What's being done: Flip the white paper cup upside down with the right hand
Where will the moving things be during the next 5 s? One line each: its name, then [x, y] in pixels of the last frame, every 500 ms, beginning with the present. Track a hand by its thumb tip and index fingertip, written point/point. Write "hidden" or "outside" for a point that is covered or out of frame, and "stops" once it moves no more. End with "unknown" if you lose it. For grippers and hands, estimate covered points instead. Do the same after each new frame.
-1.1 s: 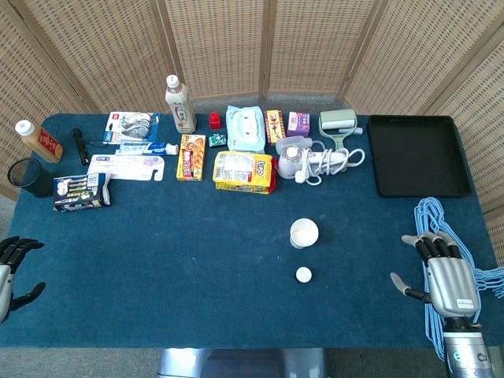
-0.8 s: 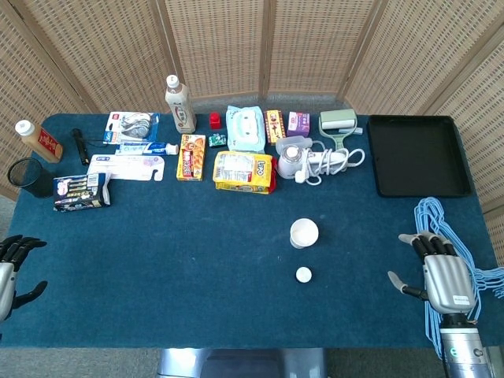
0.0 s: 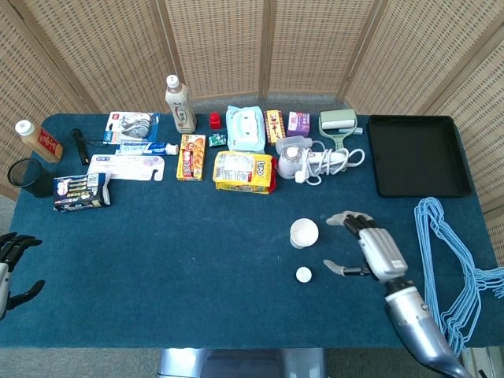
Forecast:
white paper cup: [304, 234] [304, 234] [304, 234] [303, 234] [303, 236] [297, 236] [289, 237] [298, 240] [305, 240] stops
left robot hand: [43, 281]/[42, 242] [47, 279]/[49, 240] [47, 278]/[49, 239] [45, 279]/[47, 240] [44, 278]/[46, 239] [46, 280]/[48, 241] [45, 283]/[47, 244] [49, 283]/[52, 243] [51, 283]/[54, 244] [46, 283]/[49, 244] [46, 284]/[47, 245]
right robot hand: [324, 261]/[328, 222] [291, 257]/[292, 216] [284, 254]/[285, 213] [291, 252]/[293, 218] [291, 245]/[296, 224] [286, 240]/[292, 223] [278, 239]/[286, 222] [289, 244]/[294, 221] [294, 249]/[297, 226] [288, 257]/[287, 230] [290, 255]/[287, 229]

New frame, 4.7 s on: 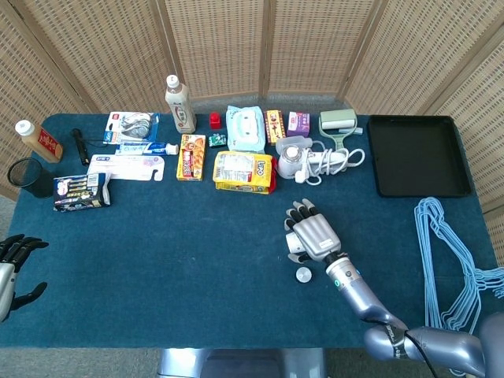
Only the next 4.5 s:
white paper cup: [305, 240] [307, 240] [309, 240] [309, 239] [302, 242] [291, 255] [289, 266] [298, 270] [305, 275] [307, 277]
right robot hand: [289, 256]/[287, 229] [291, 255]/[287, 228] [294, 253]/[288, 227] [295, 250]/[291, 226] [287, 250]/[289, 228] [277, 260]/[280, 238] [276, 269]/[279, 247] [290, 274]/[288, 248] [301, 274]/[296, 241] [314, 264]/[313, 235]

